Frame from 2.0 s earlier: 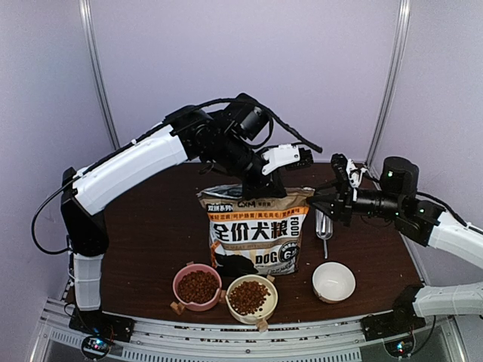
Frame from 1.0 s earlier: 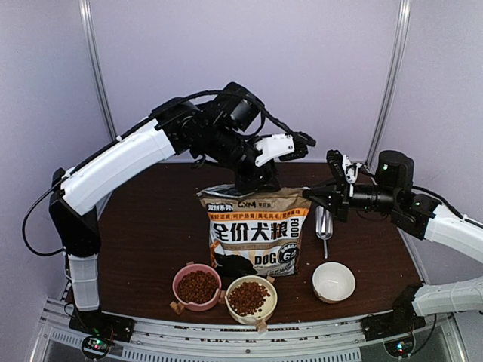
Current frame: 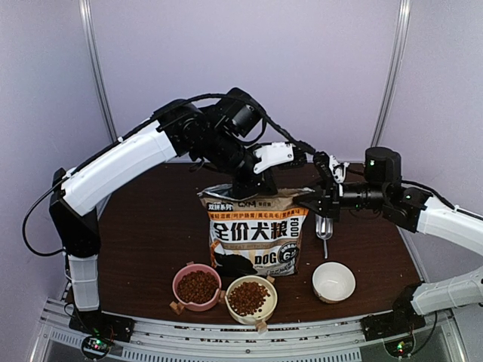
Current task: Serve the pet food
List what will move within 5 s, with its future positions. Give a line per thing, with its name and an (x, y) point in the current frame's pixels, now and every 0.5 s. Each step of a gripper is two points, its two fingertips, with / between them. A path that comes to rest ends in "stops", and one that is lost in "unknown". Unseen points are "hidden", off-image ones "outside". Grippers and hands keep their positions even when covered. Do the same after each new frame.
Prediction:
robot's left gripper: (275, 193)/(275, 194) (275, 189)/(275, 198) (262, 198)/(262, 199) (252, 183)/(252, 198) (244, 191)/(244, 204) (244, 195)/(244, 196) (245, 196)/(245, 197) (244, 196)/(244, 197) (243, 189)/(243, 196) (227, 189)/(228, 200) (227, 194)/(227, 194)
robot's right gripper: (293, 201)/(295, 193) (293, 196)/(293, 195) (295, 195)/(295, 195) (298, 195)/(298, 195) (298, 196)/(298, 195) (299, 197)/(300, 195) (296, 197)/(300, 180) (281, 201)/(283, 190) (285, 195)/(285, 194) (285, 195)/(285, 194) (281, 195)/(282, 190)

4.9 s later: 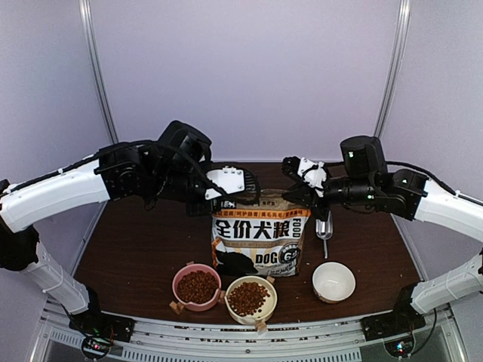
robot's left gripper: (227, 193)/(227, 194) (229, 195)/(229, 196) (229, 194)/(229, 195) (233, 193)/(233, 194) (232, 190)/(232, 191) (235, 190)/(235, 191) (240, 166)/(244, 185) (272, 187)/(273, 201) (270, 190)/(270, 193) (265, 192)/(265, 193) (252, 188)/(252, 190)
robot's right gripper: (284, 196)/(284, 193) (257, 202)/(260, 193) (262, 196)/(262, 195) (270, 198)/(270, 196) (287, 196)/(287, 196) (291, 197)/(291, 196) stops

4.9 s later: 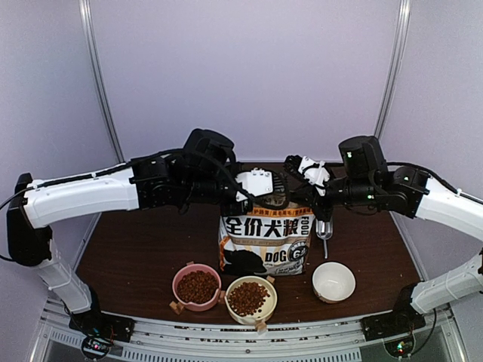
robot's left gripper: (260, 191)/(260, 193) (247, 187)/(247, 188) (238, 184)/(238, 186) (204, 164)/(210, 184) (183, 151)/(198, 180) (193, 155)/(208, 182) (189, 164)/(204, 190) (203, 167)/(216, 191) (230, 176)/(238, 193) (220, 163)/(237, 177) (217, 178)/(233, 179)
robot's right gripper: (291, 196)/(292, 195) (292, 195)/(292, 194) (292, 194)/(292, 194) (296, 196)/(297, 195) (302, 198)/(309, 181) (275, 198)/(282, 180) (270, 189)/(272, 185) (270, 189)/(271, 188) (269, 193)/(270, 192) (267, 199)/(267, 199) (267, 200)/(267, 200)

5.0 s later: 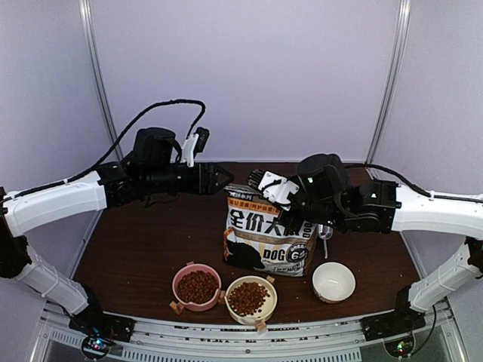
robot's left gripper: (218, 178)/(234, 179) (226, 186)/(234, 187) (229, 189)/(232, 189) (229, 191)/(230, 191) (225, 193)/(226, 193) (226, 195)/(226, 195) (222, 192)/(223, 192) stops
robot's right gripper: (267, 200)/(267, 200) (264, 209)/(270, 197) (248, 184)/(259, 167) (239, 199)/(248, 187) (242, 201)/(245, 195) (258, 209)/(265, 198) (309, 207)/(317, 192) (309, 214)/(315, 196) (295, 207)/(297, 200) (300, 202)/(301, 201) (295, 223)/(304, 204)

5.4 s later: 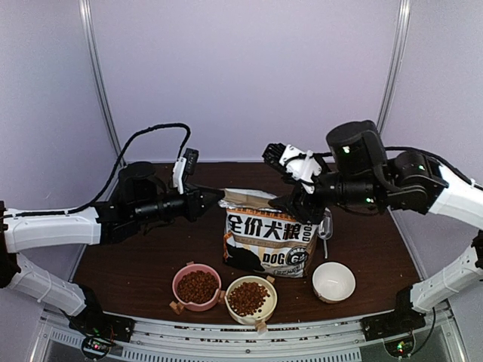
dog food bag: (270, 233) (270, 233) (270, 234) (270, 234) (272, 233) (284, 232) (285, 232) (285, 232) (285, 232) (284, 232) (277, 231)
robot's left gripper: (221, 192)/(222, 192) (221, 193)/(221, 193) (221, 194)/(221, 194) (220, 195)/(220, 195) (219, 194)/(219, 194) (216, 154)/(225, 160) (248, 176)/(258, 195) (255, 197)/(255, 198) (254, 196)/(254, 196) (249, 197)/(249, 197) (242, 195)/(242, 195)
robot's right gripper: (271, 203)/(282, 180) (234, 197)/(242, 183) (256, 202)/(258, 199) (273, 203)/(274, 201) (279, 203)/(280, 202) (307, 206)/(307, 206) (294, 202)/(294, 201) (294, 202)/(294, 202) (297, 215)/(302, 203) (302, 209)/(302, 207) (306, 205)/(308, 202)

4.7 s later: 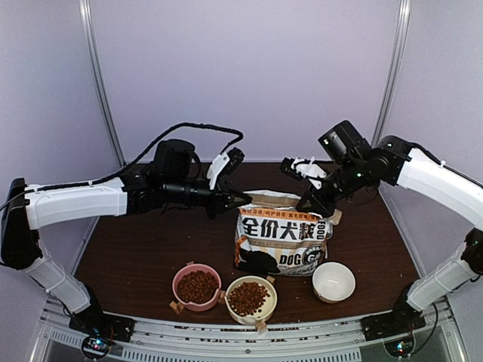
dog food bag: (282, 232) (274, 230) (272, 229) stops
robot's left gripper: (248, 197)/(248, 198) (238, 193)/(239, 194) (233, 189)/(236, 194) (204, 148)/(218, 159) (204, 165)/(219, 175) (203, 173)/(217, 185) (203, 170)/(217, 188) (226, 176)/(239, 206) (236, 192)/(236, 192) stops
robot's right gripper: (301, 209)/(302, 207) (309, 203)/(311, 200) (316, 207)/(322, 200) (323, 199)/(331, 187) (295, 202)/(304, 184) (279, 215)/(286, 192) (279, 200)/(282, 189) (282, 190)/(282, 190) (281, 191)/(281, 190) (256, 193)/(263, 178) (255, 187)/(256, 186)

